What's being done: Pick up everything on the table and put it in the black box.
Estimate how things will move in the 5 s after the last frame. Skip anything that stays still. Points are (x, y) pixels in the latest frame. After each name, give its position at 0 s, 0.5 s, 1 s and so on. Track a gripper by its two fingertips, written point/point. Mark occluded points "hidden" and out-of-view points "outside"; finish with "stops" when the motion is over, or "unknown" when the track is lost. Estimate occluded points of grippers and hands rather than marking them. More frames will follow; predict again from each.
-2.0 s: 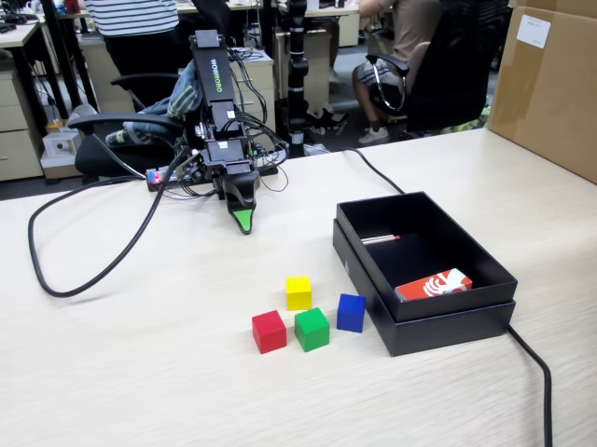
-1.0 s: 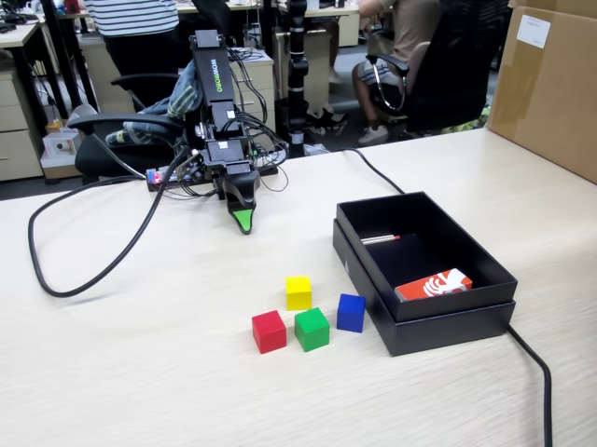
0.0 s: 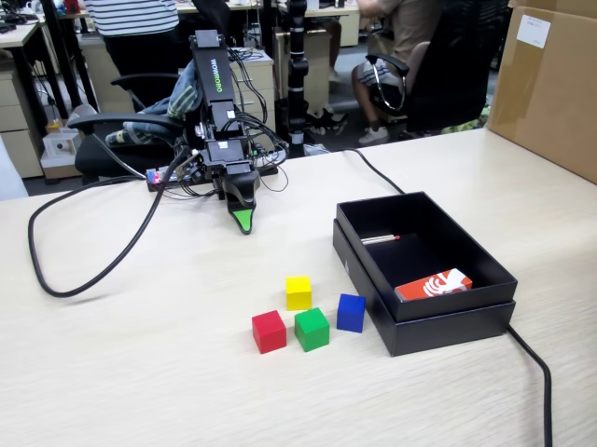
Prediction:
yellow cube: (298, 293) (298, 293) (298, 293) (298, 293) (310, 287) (366, 253) (411, 228) (411, 241) (411, 249) stops
red cube: (270, 332) (270, 332) (270, 332) (270, 332) (270, 332) (270, 332) (270, 332) (270, 332) (277, 313) (296, 265) (315, 218)
black robot gripper: (247, 233)/(245, 228) (254, 226)/(256, 221) (268, 223)/(278, 220) (287, 267)/(302, 280) (303, 288)/(315, 300) (359, 254)/(375, 263) (390, 225)/(409, 229) (322, 211)/(339, 207) (286, 203)/(302, 196) (297, 202)/(312, 199) (308, 201)/(323, 202)

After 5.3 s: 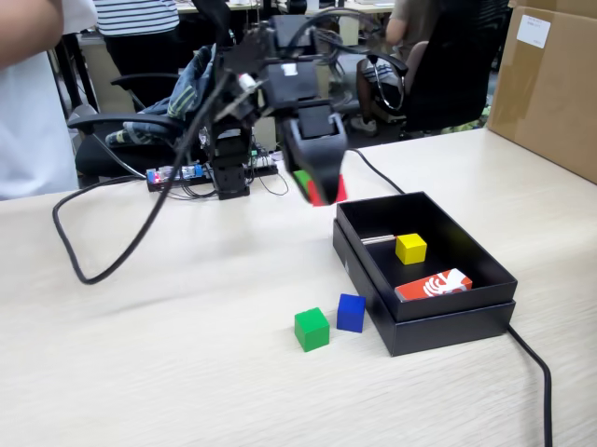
red cube: (326, 189) (374, 236) (395, 258) stops
green cube: (312, 330) (312, 330) (312, 330) (312, 330) (312, 330) (306, 279) (360, 223) (405, 181) (408, 204) (409, 231) (409, 231)
black robot gripper: (314, 200)/(329, 204) (364, 238)/(381, 248) (362, 224)/(385, 223) (311, 256)/(334, 261) (299, 320)/(319, 339) (299, 283)/(309, 298) (353, 229)/(368, 238) (397, 189)/(416, 193) (399, 207)/(420, 213) (392, 232)/(416, 241) (371, 263)/(389, 275)

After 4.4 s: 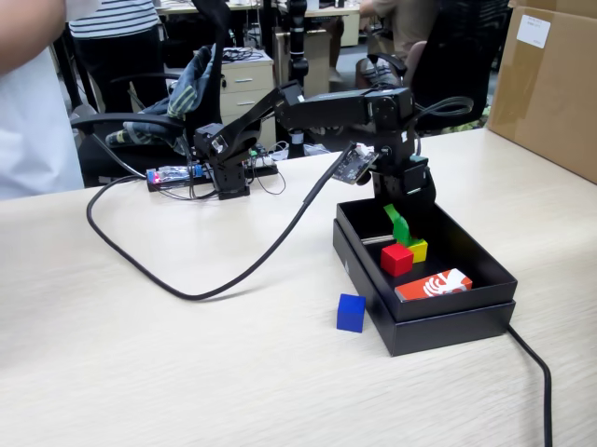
blue cube: (351, 313) (351, 313) (351, 313) (356, 300) (371, 268) (385, 236) (404, 256) (409, 275) stops
black robot gripper: (396, 226)/(422, 234) (375, 257)/(394, 268) (353, 288)/(367, 302) (347, 295)/(358, 309) (362, 267)/(376, 278) (378, 238)/(394, 246) (377, 215)/(402, 215) (302, 176)/(311, 162) (252, 190)/(248, 173) (249, 216)/(246, 204) (249, 225)/(247, 218)

